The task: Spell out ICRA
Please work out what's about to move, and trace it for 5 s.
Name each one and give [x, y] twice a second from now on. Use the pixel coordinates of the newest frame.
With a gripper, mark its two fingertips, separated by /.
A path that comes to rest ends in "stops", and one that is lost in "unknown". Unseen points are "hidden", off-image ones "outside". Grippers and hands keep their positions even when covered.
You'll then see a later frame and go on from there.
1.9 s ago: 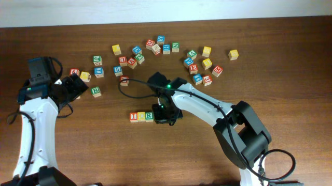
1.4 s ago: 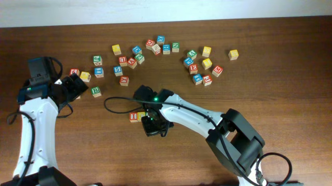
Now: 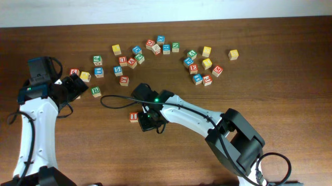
robot's right gripper: [147, 126]/[147, 126] [146, 125]/[146, 125] [153, 131]/[153, 131] [170, 119]/[170, 119] [172, 109]/[194, 109] [171, 109]/[194, 109] [172, 109]/[194, 109] [171, 109]/[194, 109] [168, 103]/[189, 104] [175, 102]/[178, 102] [179, 44]/[205, 42]

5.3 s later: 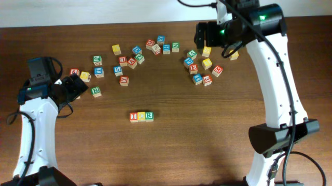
robot's right gripper: [195, 40]/[222, 40] [189, 36]/[214, 35] [195, 22]/[204, 21] [188, 43]/[200, 39] [187, 43]/[200, 39] [187, 45]/[200, 41] [182, 43]/[197, 38] [158, 37]/[174, 29] [122, 55]/[135, 44] [119, 67]/[131, 57] [125, 66]/[131, 60]

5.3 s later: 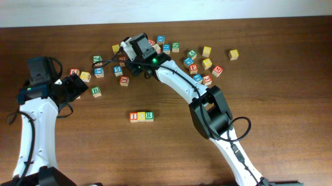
red letter A block: hidden hidden hidden hidden hidden hidden [171, 86] [171, 97] [171, 111] stops
robot's right gripper: [126, 65]/[133, 59] [127, 66]/[132, 61] [129, 68]/[134, 64] [126, 69]/[135, 60] [127, 71]/[133, 65] [134, 67]/[137, 65] [166, 80]/[170, 79] [177, 108]/[180, 107] [169, 112]/[173, 111] [161, 112]/[174, 108] [167, 98]/[181, 95]

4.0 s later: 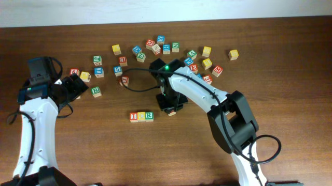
robot's right gripper: [169, 112]/[173, 111] [161, 112]/[174, 108] [167, 98]/[181, 95] [167, 97]/[189, 93] [182, 92]/[182, 92] [183, 100]/[183, 100] [177, 104]/[177, 104] [178, 103]/[178, 102] [178, 105]/[178, 105] [176, 108]/[176, 108] [177, 108]/[178, 107]

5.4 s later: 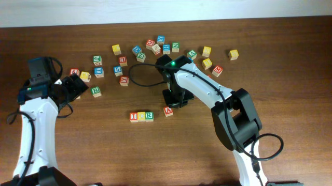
robot's right gripper: [177, 107]/[178, 107] [175, 108]/[177, 108] [175, 108]/[176, 108] [175, 108]/[175, 108] [175, 108]/[175, 108] [175, 108]/[175, 108] [174, 108]/[175, 108] [173, 109]/[174, 109] [175, 107]/[175, 107] [174, 110]/[174, 110] [170, 111]/[170, 111]

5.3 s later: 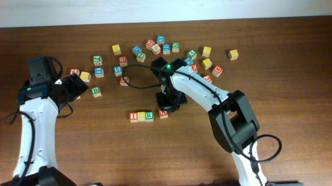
robot's right gripper: [169, 112]/[169, 112] [167, 114]/[167, 114] [172, 106]/[172, 105] [172, 110]/[173, 109] [168, 113]/[168, 113] [169, 111]/[169, 111] [170, 96]/[170, 96] [171, 99]/[172, 99] [174, 101]/[174, 101] stops

